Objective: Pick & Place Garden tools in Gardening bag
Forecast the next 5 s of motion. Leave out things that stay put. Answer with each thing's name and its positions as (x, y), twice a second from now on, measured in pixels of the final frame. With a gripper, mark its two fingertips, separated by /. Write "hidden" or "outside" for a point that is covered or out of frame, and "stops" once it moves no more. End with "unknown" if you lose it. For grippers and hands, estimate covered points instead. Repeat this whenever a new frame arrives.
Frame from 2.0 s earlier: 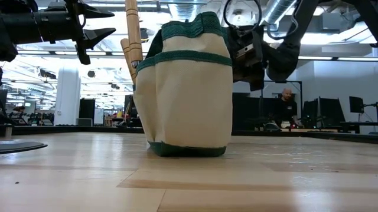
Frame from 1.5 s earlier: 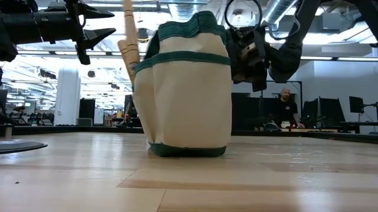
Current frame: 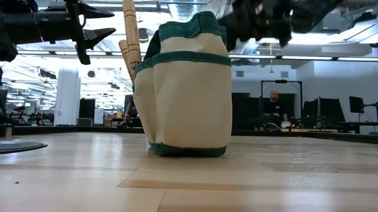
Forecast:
robot's left gripper: (115, 29)/(114, 16) (115, 29)/(114, 16) (115, 29)/(114, 16) (115, 29)/(114, 16) (115, 29)/(114, 16) (115, 29)/(114, 16) (118, 18)/(113, 2) outside outside outside outside
robot's right gripper: (211, 23)/(206, 29) outside (181, 5)/(181, 5) (184, 14)/(184, 14) (183, 24)/(183, 24) (180, 21)/(180, 21) outside outside outside outside outside

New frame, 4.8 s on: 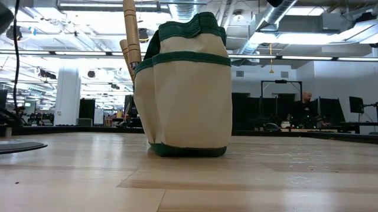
green-handled pruning shears: (17, 146) (17, 146) (17, 146) (17, 146) (14, 140) (30, 112) (78, 33) (118, 1) (126, 1) (131, 2) (135, 3)

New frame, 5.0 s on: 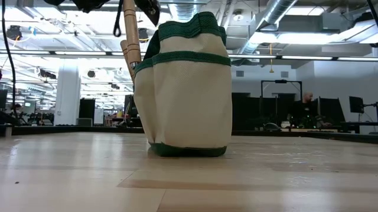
green-handled pruning shears: (135, 3) (151, 3) hidden hidden hidden hidden hidden hidden (190, 6) (181, 6) (158, 10)

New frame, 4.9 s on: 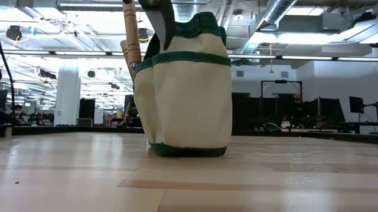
green-handled pruning shears: (156, 9) (164, 10) (170, 13) (176, 18) (181, 23) (186, 28) (189, 34) (192, 39) (192, 43) stops
beige and green gardening bag: (184, 90) (186, 90) (188, 90) (189, 90) (191, 91) (191, 91) stops
robot's right gripper: outside outside outside outside outside outside outside (188, 16)/(193, 21) (183, 17)/(194, 27) outside outside

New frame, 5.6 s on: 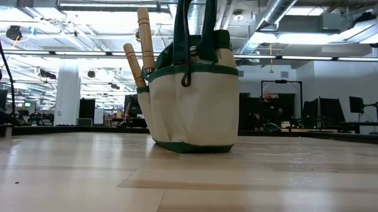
robot's left gripper: outside outside outside outside outside outside outside outside outside (95, 16)/(95, 16) (92, 19)/(92, 18)
robot's right gripper: outside outside (171, 21)/(171, 21) outside (181, 9)/(181, 9) outside outside outside (308, 2)/(308, 2) (300, 30)/(300, 30) (297, 47)/(297, 47)

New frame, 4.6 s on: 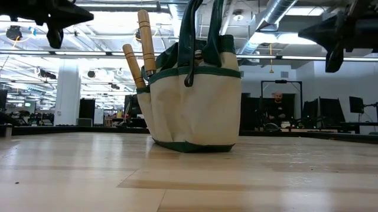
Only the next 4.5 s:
robot's left gripper: (96, 19)/(96, 19) (91, 26)/(91, 26) (89, 52)/(89, 51) (79, 29)/(79, 28) (85, 36)/(84, 35) (86, 46)/(85, 45) (95, 33)/(95, 33) (102, 41)/(102, 40) stops
robot's right gripper: (299, 33)/(299, 33) (297, 50)/(297, 50) (297, 54)/(297, 54) stops

